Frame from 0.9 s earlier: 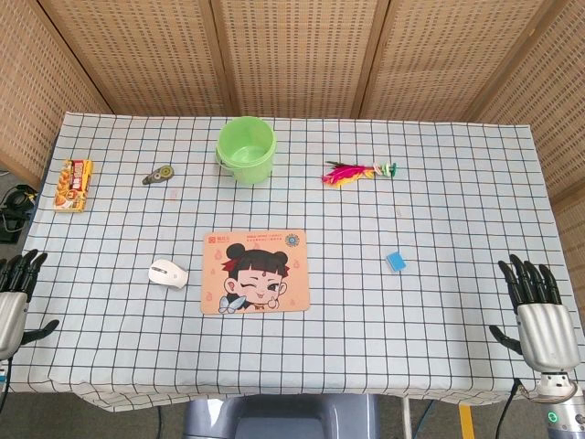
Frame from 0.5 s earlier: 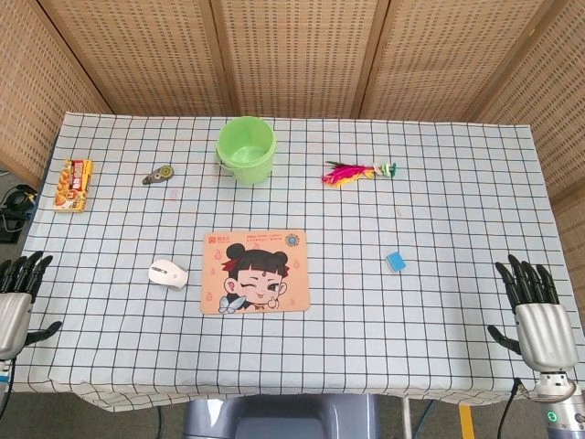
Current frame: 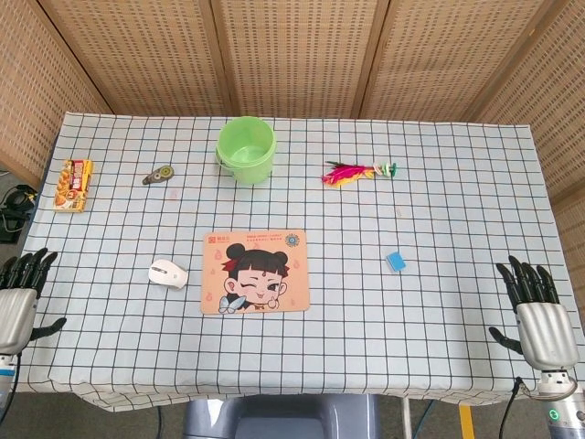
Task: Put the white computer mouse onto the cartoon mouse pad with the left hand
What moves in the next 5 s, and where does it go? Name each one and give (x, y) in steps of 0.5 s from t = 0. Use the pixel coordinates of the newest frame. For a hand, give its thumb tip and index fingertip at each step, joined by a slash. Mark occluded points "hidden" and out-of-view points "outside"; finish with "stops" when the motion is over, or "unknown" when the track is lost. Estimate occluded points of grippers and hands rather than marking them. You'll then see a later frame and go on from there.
white computer mouse: (168, 273) (168, 273) (168, 273) (168, 273) (168, 273) (175, 270) (193, 263) (221, 255) (251, 276) (253, 285) (253, 285)
left robot hand: (65, 319)/(57, 253) (107, 301)/(115, 250) (131, 293)/(143, 248) (149, 291)/(162, 249) (158, 291)/(172, 256) (167, 285)/(182, 255) (182, 275)/(207, 250) (212, 266)/(239, 247) (238, 284)/(271, 273) (240, 291)/(276, 285) (241, 288)/(273, 279)
right robot hand: (490, 328)/(497, 264) (492, 327)/(501, 263) (492, 327)/(502, 262) (493, 328)/(504, 262) (495, 328)/(507, 262) (498, 327)/(511, 261) (507, 322)/(525, 256) (522, 316)/(545, 251) (529, 312)/(556, 249) (528, 313)/(553, 251) (524, 314)/(547, 251)

